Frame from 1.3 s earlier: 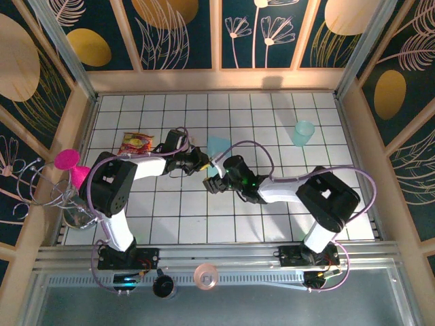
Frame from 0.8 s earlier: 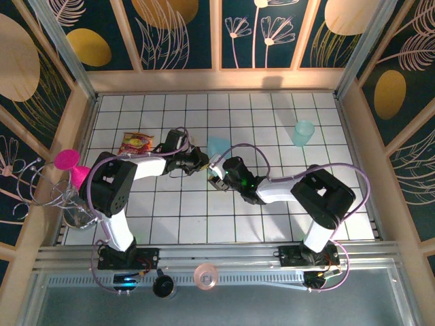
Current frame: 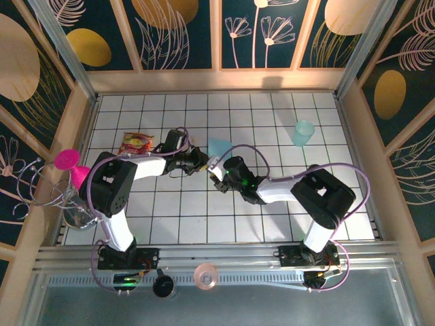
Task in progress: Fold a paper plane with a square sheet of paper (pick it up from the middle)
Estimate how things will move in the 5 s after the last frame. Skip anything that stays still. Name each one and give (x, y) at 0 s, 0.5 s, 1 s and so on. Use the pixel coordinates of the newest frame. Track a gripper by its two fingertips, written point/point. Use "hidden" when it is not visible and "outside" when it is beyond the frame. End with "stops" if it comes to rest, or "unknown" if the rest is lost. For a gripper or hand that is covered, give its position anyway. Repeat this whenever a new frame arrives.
light blue paper sheet: (219, 159) (216, 162) (213, 164) (211, 167) (210, 168) stops
robot's left gripper: (209, 163)/(210, 163) (200, 152)/(203, 149) (206, 156)/(208, 155) (206, 159)/(207, 159) (206, 159)/(208, 159) (206, 158)/(208, 158) (202, 157)/(205, 156) (202, 158)/(204, 158) (202, 158)/(204, 158) (201, 157)/(203, 157) (195, 160)/(198, 159)
robot's right gripper: (212, 174)/(213, 172) (209, 179)/(209, 179) (207, 184)/(207, 184) (205, 182)/(205, 182) (210, 179)/(210, 179) stops

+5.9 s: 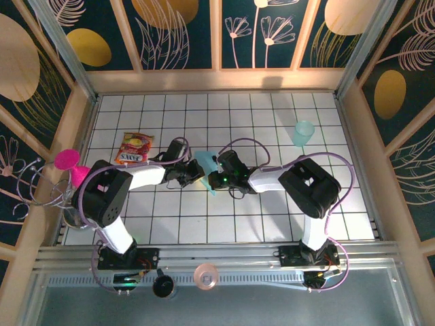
robot's left gripper: (202, 176)/(203, 175) (201, 178)/(202, 177) (201, 178)/(203, 177) (201, 157)/(203, 156) (200, 160)/(202, 160) (200, 160)/(202, 160) (199, 160)/(201, 159) (202, 171)/(203, 171) (203, 179)/(204, 178) stops
robot's right gripper: (210, 179)/(210, 179) (210, 179)/(210, 179) (210, 179)/(210, 179) (210, 179)/(210, 179) (210, 179)/(210, 179) (211, 178)/(211, 178) (211, 178)/(211, 178) (211, 178)/(211, 178) (211, 178)/(211, 178) (210, 177)/(213, 177) (214, 168)/(215, 169)

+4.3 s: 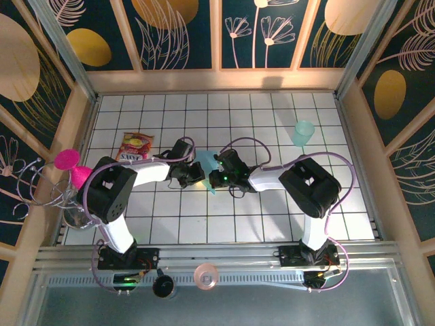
robot's right gripper: (211, 178)/(211, 178) (214, 165)/(219, 165) (211, 179)/(211, 179) (210, 182)/(210, 182) (212, 184)/(212, 184) (212, 184)/(212, 184) (211, 183)/(211, 183) (205, 177)/(205, 177) (206, 180)/(206, 180) (213, 188)/(213, 188) (216, 185)/(216, 185)

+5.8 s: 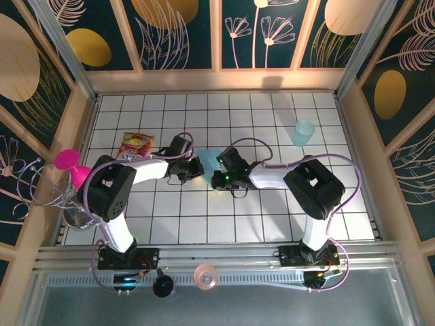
robot's left gripper: (201, 173)/(202, 173) (207, 175)/(208, 174) (205, 177)/(206, 177) (193, 167)/(194, 167) (182, 157)/(185, 156) (190, 173)/(196, 169) (193, 174)/(198, 170) (195, 171)/(199, 167) (195, 171)/(199, 167) (200, 168)/(203, 165) (199, 167)/(202, 165)
robot's right gripper: (213, 184)/(213, 184) (213, 184)/(213, 184) (213, 184)/(213, 184) (214, 184)/(214, 184) (212, 181)/(215, 181) (206, 167)/(212, 170) (211, 172)/(216, 174) stops

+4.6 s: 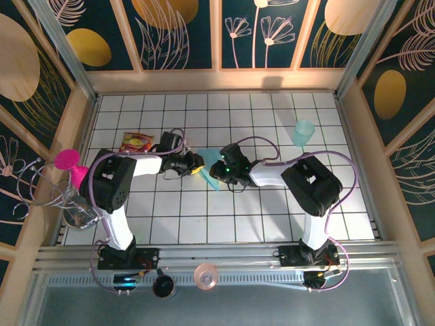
light blue paper sheet: (210, 166) (210, 166) (210, 165) (209, 163) (207, 160) (206, 158) (204, 160) (203, 162) (202, 164) (203, 166) (203, 169)
robot's left gripper: (201, 167)/(204, 165) (199, 167)/(202, 165) (200, 166)/(200, 166) (201, 160)/(201, 160) (201, 159)/(201, 159) (201, 159)/(201, 159) (200, 160)/(202, 159) (187, 154)/(193, 148) (181, 154)/(187, 148) (194, 170)/(199, 164) (196, 173)/(201, 168)
robot's right gripper: (212, 172)/(217, 174) (212, 172)/(217, 174) (214, 166)/(222, 168) (206, 172)/(215, 169) (208, 174)/(215, 171) (209, 174)/(216, 171) (211, 173)/(215, 171) (210, 175)/(212, 175) (209, 176)/(209, 176) (209, 179)/(210, 179) (209, 181)/(210, 181)

